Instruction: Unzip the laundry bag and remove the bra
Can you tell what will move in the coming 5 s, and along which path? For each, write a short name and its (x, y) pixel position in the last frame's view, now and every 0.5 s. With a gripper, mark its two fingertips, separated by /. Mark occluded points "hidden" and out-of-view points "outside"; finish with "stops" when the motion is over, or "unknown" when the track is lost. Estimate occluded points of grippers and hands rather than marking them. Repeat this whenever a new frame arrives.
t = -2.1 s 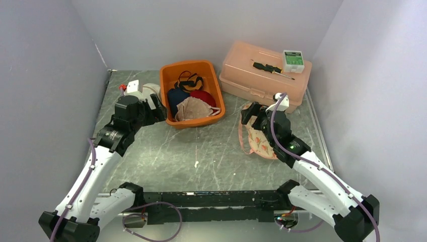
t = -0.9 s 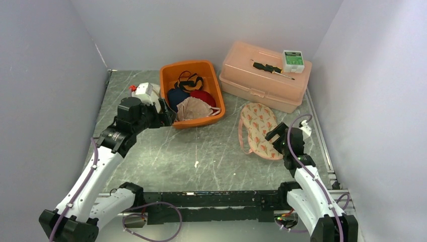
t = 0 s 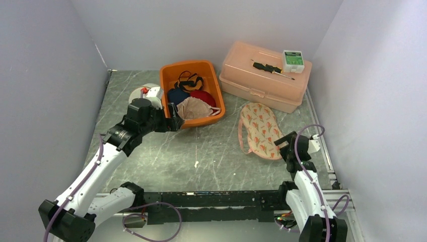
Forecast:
floral laundry bag: (262, 131) (259, 130) (244, 130) (232, 127) (212, 131) (226, 130) (244, 132) (244, 140) (242, 140) (233, 135) (235, 133)
robot's left gripper: (167, 121)/(183, 121) (166, 126)/(182, 126) (161, 129)/(177, 126) (165, 126)/(180, 124) (166, 130)/(179, 131) (172, 136)/(184, 136) (194, 144)/(207, 145) (206, 147)/(222, 150) (202, 151)/(218, 154) (198, 152)/(214, 155) (200, 159)/(217, 162)
robot's right gripper: (278, 141)/(288, 157) (274, 144)/(277, 151) (264, 135)/(264, 135) (251, 125)/(251, 125) (242, 128)/(242, 127) (252, 134)/(252, 134) (263, 147)/(263, 148) (264, 141)/(276, 154) (259, 145)/(270, 156) (236, 156)/(246, 164) (239, 138)/(253, 145)

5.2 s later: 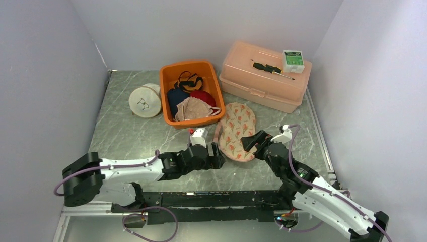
floral laundry bag: (236, 132) (238, 132) (238, 132) (230, 139) (220, 147) (212, 150) (213, 152) (215, 154) (219, 154) (213, 157) (210, 155)
robot's left gripper: (209, 159)/(225, 159) (223, 161)/(235, 154) (228, 154)/(237, 149) (218, 155)/(220, 154) (194, 161)/(195, 160) (177, 163)/(181, 161) (179, 154)/(183, 153) (180, 143)/(195, 138) (186, 166)/(203, 160) (190, 176)/(207, 171) (176, 163)/(192, 155)
robot's right gripper: (242, 138)/(256, 145) (249, 140)/(263, 146) (251, 141)/(266, 148) (247, 142)/(263, 146) (245, 132)/(260, 138) (236, 129)/(247, 134) (234, 130)/(240, 134) (242, 147)/(247, 150) (242, 150)/(248, 153) (232, 158)/(237, 160) (229, 159)/(239, 162)

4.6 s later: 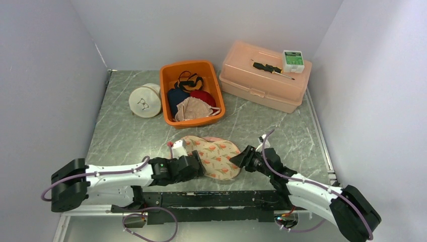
floral laundry bag: (211, 157) (210, 155) (209, 155) (208, 156) (206, 153) (209, 148) (213, 144) (214, 145) (214, 146) stops
robot's left gripper: (188, 174)/(204, 168) (177, 162)/(192, 154) (181, 159)/(196, 152) (184, 165)/(196, 157) (167, 157)/(180, 149) (198, 169)/(210, 163) (205, 166)/(216, 159) (200, 166)/(212, 158) (203, 166)/(216, 159) (208, 160)/(218, 152) (210, 156)/(215, 152)
robot's right gripper: (230, 159)/(236, 162) (231, 159)/(240, 162) (232, 161)/(236, 162) (230, 158)/(231, 159) (231, 153)/(231, 154) (234, 149)/(234, 150) (237, 146)/(237, 147) (237, 147)/(238, 148) stops

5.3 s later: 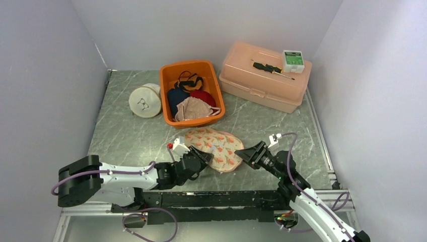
floral laundry bag: (213, 150) (210, 150) (210, 146) (214, 143) (214, 143) (215, 142) (218, 139) stops
robot's left gripper: (210, 156)/(212, 154) (207, 156)/(209, 154) (209, 149)/(210, 148) (211, 148)/(212, 147) (212, 148)/(213, 147) (214, 147)/(215, 146) (217, 146)/(218, 145) stops
robot's right gripper: (236, 152)/(239, 156) (239, 150)/(251, 156) (231, 159)/(240, 156) (227, 166)/(232, 163) (225, 167)/(230, 164) (225, 166)/(229, 163) (228, 157)/(233, 153) stops

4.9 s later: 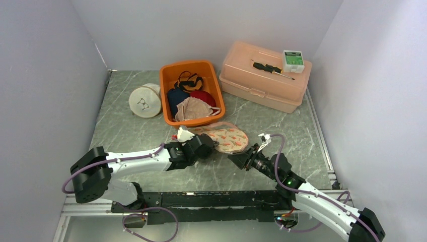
floral laundry bag: (218, 138) (218, 139) (218, 140) (211, 144) (204, 148) (198, 152) (191, 155) (187, 155) (186, 156) (189, 157) (192, 158)
robot's left gripper: (217, 144)/(217, 143) (217, 144)/(217, 143) (216, 145)/(217, 143) (212, 148)/(213, 147) (206, 155)/(207, 154) (189, 157)/(194, 156) (179, 176)/(194, 167) (195, 188)/(209, 180) (191, 186)/(203, 177) (189, 182)/(199, 174) (190, 177)/(193, 175)
robot's right gripper: (228, 156)/(231, 154) (229, 155)/(230, 154) (231, 158)/(232, 158) (236, 159)/(236, 159) (235, 163)/(235, 163) (222, 175)/(222, 174) (217, 175)/(217, 175) (209, 180)/(209, 180) (210, 181)/(210, 181) (212, 181)/(212, 180) (215, 177)/(215, 177)

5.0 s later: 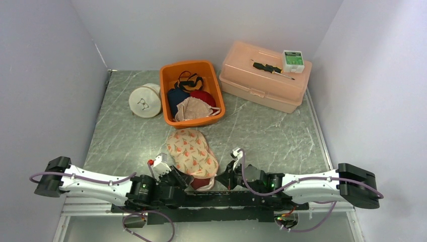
floral laundry bag: (192, 158) (196, 157) (203, 154) (206, 154) (204, 154) stops
dark red bra: (194, 164) (197, 163) (204, 160) (204, 160) hidden hidden hidden hidden hidden hidden (202, 162)
robot's left gripper: (190, 176)/(192, 175) (189, 173)/(191, 173) (197, 170)/(198, 170) (189, 164)/(192, 163) (184, 177)/(195, 171) (199, 180)/(212, 173) (200, 182)/(213, 173) (199, 188)/(213, 181) (202, 184)/(215, 176) (200, 180)/(213, 171) (177, 181)/(192, 173)
robot's right gripper: (215, 177)/(216, 177) (220, 172)/(220, 172) (228, 168)/(229, 168) (220, 174)/(220, 174) (218, 177)/(218, 176) (217, 176)/(217, 176) (217, 176)/(217, 176) (213, 177)/(213, 177) (210, 180)/(210, 180) (214, 177)/(215, 176) (219, 177)/(219, 177)

